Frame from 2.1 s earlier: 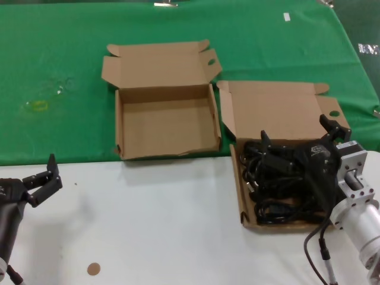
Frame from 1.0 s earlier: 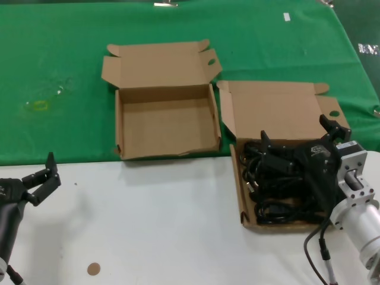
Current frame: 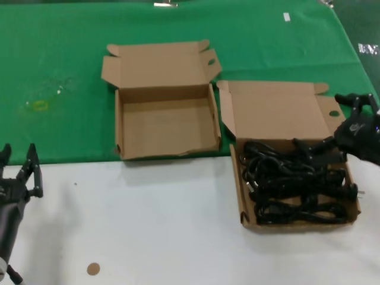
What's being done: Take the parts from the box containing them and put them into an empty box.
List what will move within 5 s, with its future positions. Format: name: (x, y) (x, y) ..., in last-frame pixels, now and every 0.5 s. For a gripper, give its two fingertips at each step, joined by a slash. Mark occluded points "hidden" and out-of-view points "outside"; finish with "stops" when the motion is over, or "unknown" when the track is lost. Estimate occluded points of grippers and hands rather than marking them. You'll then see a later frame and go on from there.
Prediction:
bundled black power cord: (300, 179) (300, 179) (300, 179) (300, 179) (301, 179) (281, 164) (249, 140) (216, 116) (191, 105) (171, 103) (166, 100)
robot's left gripper: (8, 150)/(36, 148) (18, 148)/(28, 147) stops
robot's right gripper: (297, 141)/(337, 98) (318, 178)/(325, 118) (326, 202)/(319, 142) (317, 194)/(311, 144) (307, 191)/(303, 156) (304, 182)/(303, 169) (293, 156)/(292, 145) (235, 118)/(235, 108) (179, 111)/(179, 101) (169, 110)/(169, 101) (167, 104)/(168, 94)

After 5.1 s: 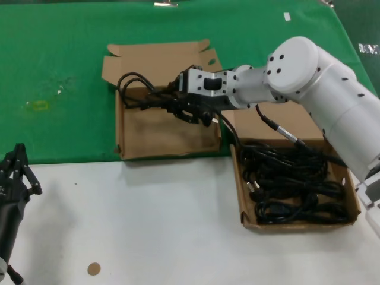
bundled black power cord: (166, 100) (169, 109) stops
robot's left gripper: (20, 147)/(25, 147) (20, 147)/(25, 147) (20, 147)/(25, 147) (19, 148)/(26, 147) (12, 149)/(33, 148) (0, 153)/(43, 150) outside/(51, 153) outside/(54, 155) stops
robot's right gripper: (167, 105)/(167, 93) (170, 108)/(171, 86) (172, 105)/(176, 63) (173, 109)/(178, 56) (163, 116)/(179, 62) (167, 119)/(196, 70) (187, 120)/(228, 81) (221, 125)/(271, 98) (262, 133)/(318, 118) (266, 134)/(323, 120) (266, 134)/(323, 120)

